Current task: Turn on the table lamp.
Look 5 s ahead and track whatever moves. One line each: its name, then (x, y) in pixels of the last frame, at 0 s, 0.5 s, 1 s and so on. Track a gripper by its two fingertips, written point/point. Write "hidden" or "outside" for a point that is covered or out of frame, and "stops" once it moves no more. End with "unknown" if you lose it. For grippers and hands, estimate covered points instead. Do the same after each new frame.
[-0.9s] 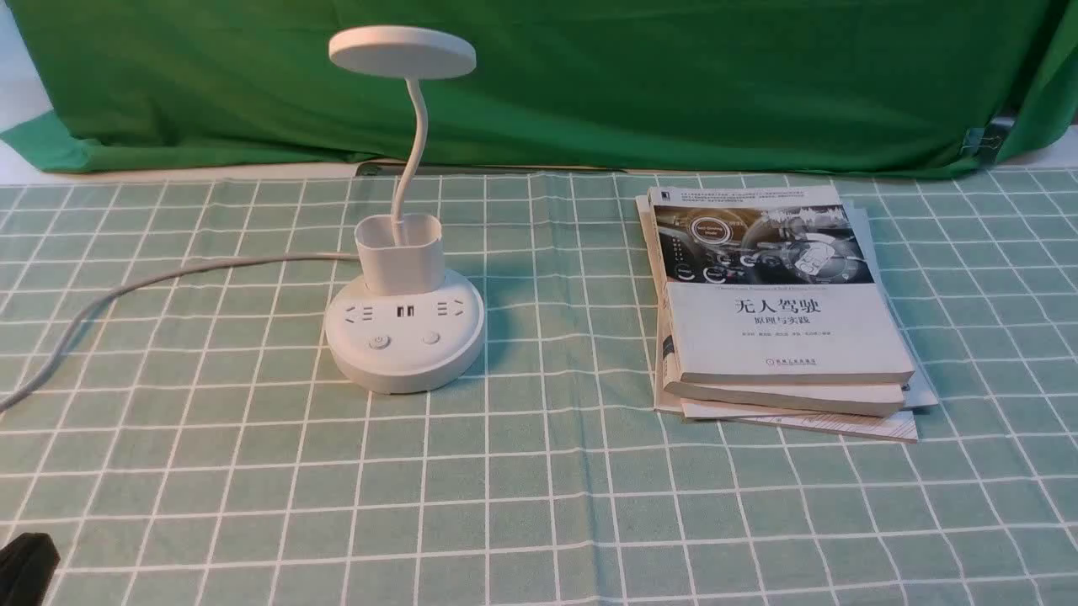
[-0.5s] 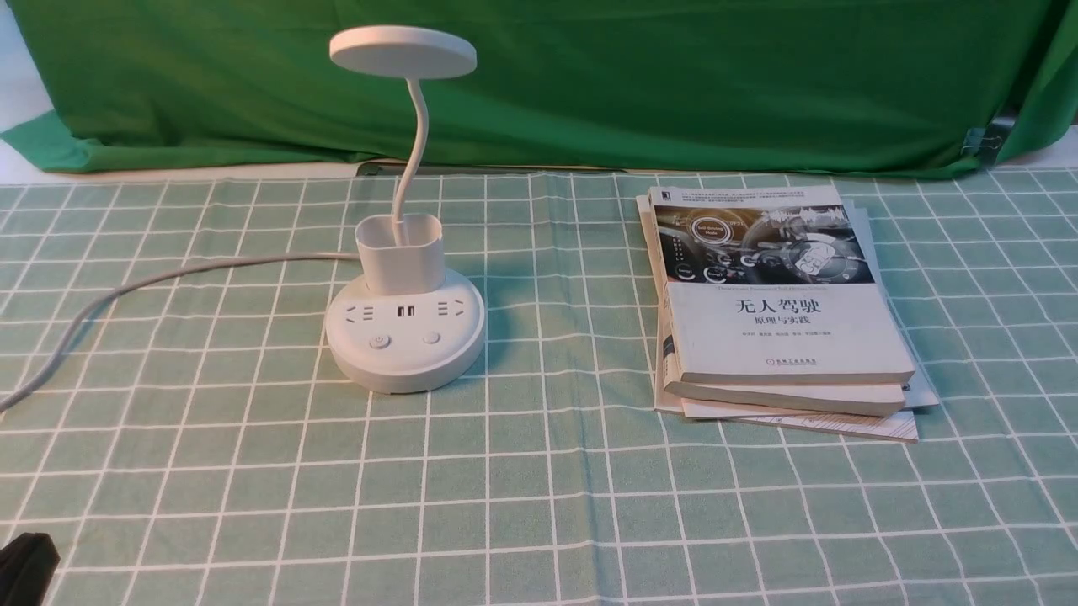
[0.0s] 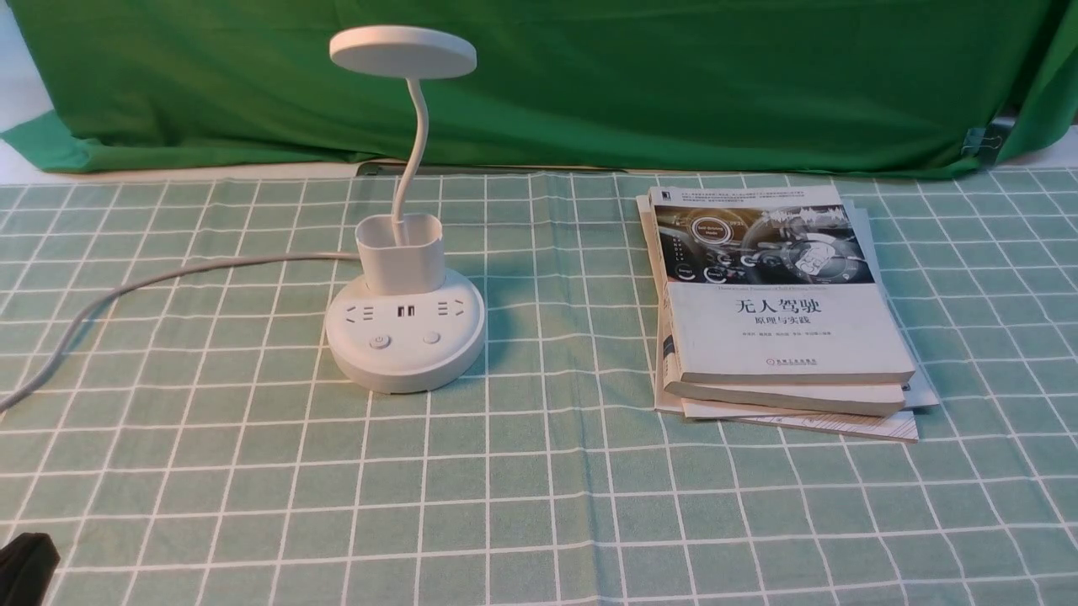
robot's left gripper: (46, 532)/(47, 532) outside outside (49, 292)/(49, 292) (387, 477)/(388, 477) (440, 320)/(440, 320) (445, 311)/(446, 311) (457, 311)/(457, 311) (452, 302)/(452, 302) (444, 309)/(444, 309) (438, 311)/(438, 311)

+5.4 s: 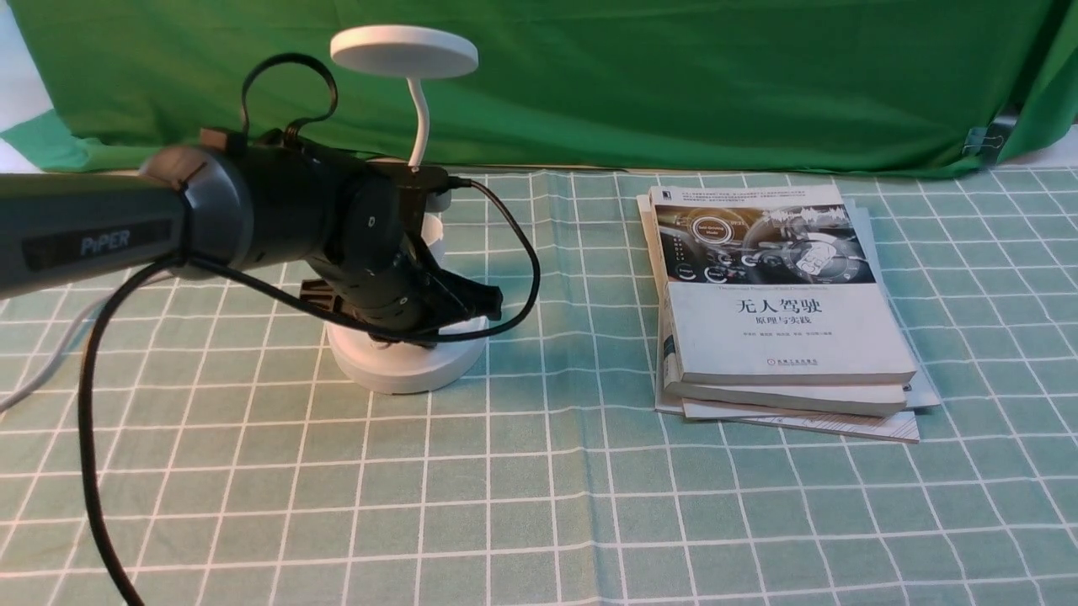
robot's left gripper: (439, 316)/(439, 316) (444, 308)/(444, 308) (449, 304)/(449, 304) (450, 323)/(450, 323) (350, 310)/(350, 310) (172, 469)/(173, 469) (101, 450)/(101, 450) (25, 498)/(25, 498) (49, 528)/(50, 528) stops

